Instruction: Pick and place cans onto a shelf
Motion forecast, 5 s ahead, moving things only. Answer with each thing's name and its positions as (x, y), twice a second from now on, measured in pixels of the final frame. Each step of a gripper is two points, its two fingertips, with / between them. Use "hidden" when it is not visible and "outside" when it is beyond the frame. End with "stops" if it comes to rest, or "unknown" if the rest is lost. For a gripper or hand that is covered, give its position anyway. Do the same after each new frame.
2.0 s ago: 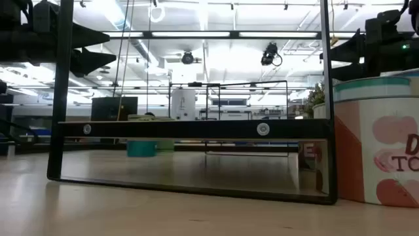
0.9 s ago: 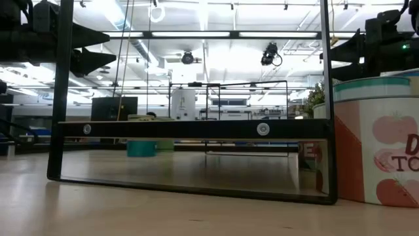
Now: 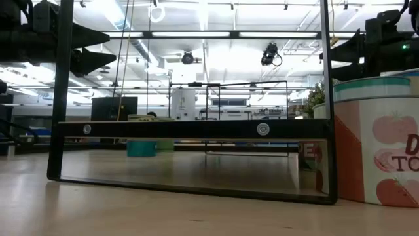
yellow peaches can: (141, 134) (141, 134) (141, 134) (141, 134) (141, 134) (141, 134) (141, 134) (141, 134) (141, 134) (141, 134) (148, 126)
robot's left gripper: (116, 58)/(110, 39) (116, 58)/(110, 39) (114, 43)/(108, 22) (114, 42)/(106, 13) (116, 46)/(108, 18) (129, 81)/(135, 63) (120, 97)/(130, 88) (114, 128)/(124, 129) (130, 132)/(140, 136) (140, 131)/(149, 135) (145, 124)/(155, 125)
robot's right gripper: (319, 58)/(323, 73) (319, 58)/(323, 73) (319, 58)/(323, 73) (319, 57)/(323, 72) (319, 49)/(323, 65) (315, 41)/(318, 57) (303, 59)/(308, 70) (300, 40)/(300, 53) (296, 51)/(297, 60) (294, 51)/(294, 60) (292, 53)/(293, 61)

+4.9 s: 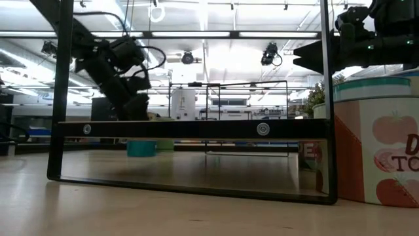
yellow peaches can: (143, 132) (168, 99) (209, 106) (225, 108) (225, 108) (227, 108) (228, 108) (226, 107) (233, 105) stops
robot's left gripper: (143, 128)/(152, 130) (167, 100)/(179, 97) (209, 105)/(227, 104) (217, 119)/(236, 118) (215, 98)/(232, 103) (223, 88)/(231, 99) (224, 87)/(229, 95) (218, 94)/(224, 99) (232, 85)/(244, 85) (241, 78)/(252, 88) (236, 70)/(249, 86)

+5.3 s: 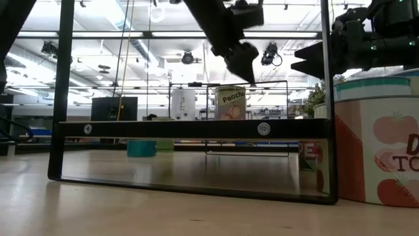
yellow peaches can: (230, 107) (230, 107) (230, 107) (229, 107) (223, 108) stops
robot's left gripper: (241, 65)/(254, 80) (234, 58)/(245, 68) (209, 67)/(217, 73) (197, 89)/(206, 94) (198, 91)/(206, 96) (196, 95)/(202, 100) (199, 93)/(205, 98) (208, 80)/(214, 87) (218, 86)/(224, 97) (216, 89)/(222, 101) (215, 76)/(221, 83)
robot's right gripper: (293, 55)/(290, 66) (283, 66)/(281, 73) (255, 84)/(255, 87) (245, 98)/(245, 98) (237, 109)/(239, 107) (234, 102)/(240, 99) (234, 98)/(240, 94) (250, 84)/(255, 78) (260, 76)/(268, 68) (261, 77)/(268, 70) (267, 73)/(270, 67)

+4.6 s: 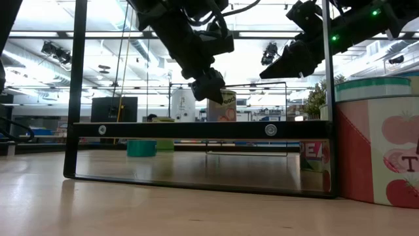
robot's left gripper: (216, 90)/(222, 101) (209, 76)/(215, 82) (196, 78)/(199, 83) (192, 48)/(195, 49) (189, 51)/(191, 51) (188, 52)/(191, 51) (188, 53)/(190, 52) stops
robot's right gripper: (260, 76)/(267, 70) (268, 68)/(269, 66) (274, 67)/(267, 72) (301, 90)/(293, 95) (319, 98)/(312, 104) (362, 111)/(349, 106) (397, 105)/(376, 92) (418, 114)/(401, 104) (385, 124)/(376, 106) (397, 116)/(380, 107) (366, 122)/(352, 120)

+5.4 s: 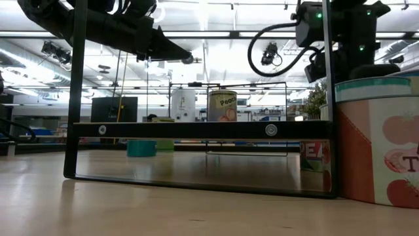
yellow peaches can: hidden (321, 98) (299, 102) (277, 105) (260, 108) stops
robot's left gripper: (188, 56)/(190, 55) (188, 55)/(190, 54) (187, 56)/(190, 55) (186, 61)/(189, 60) (186, 62)/(188, 61) stops
robot's right gripper: (360, 129)/(346, 126) (323, 97)/(318, 98) (268, 85)/(265, 87) (263, 99)/(261, 102) (259, 99)/(257, 103) (255, 98)/(254, 98) (245, 96)/(254, 94) (266, 88)/(253, 84) (276, 99)/(266, 95) (275, 94)/(268, 94) (230, 84)/(226, 77)

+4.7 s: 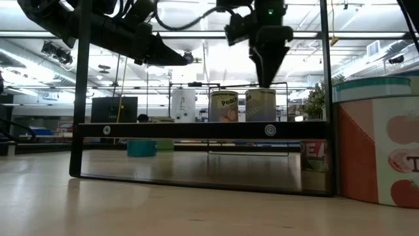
robot's right gripper: (265, 87)/(260, 87) (224, 91)/(221, 79) (229, 102)/(225, 87) (237, 99)/(230, 84) (252, 100)/(243, 86) (249, 103)/(242, 89) (250, 74)/(245, 68) (336, 37)/(317, 48) (413, 54)/(360, 73) (400, 56)/(365, 76) outside/(396, 87)

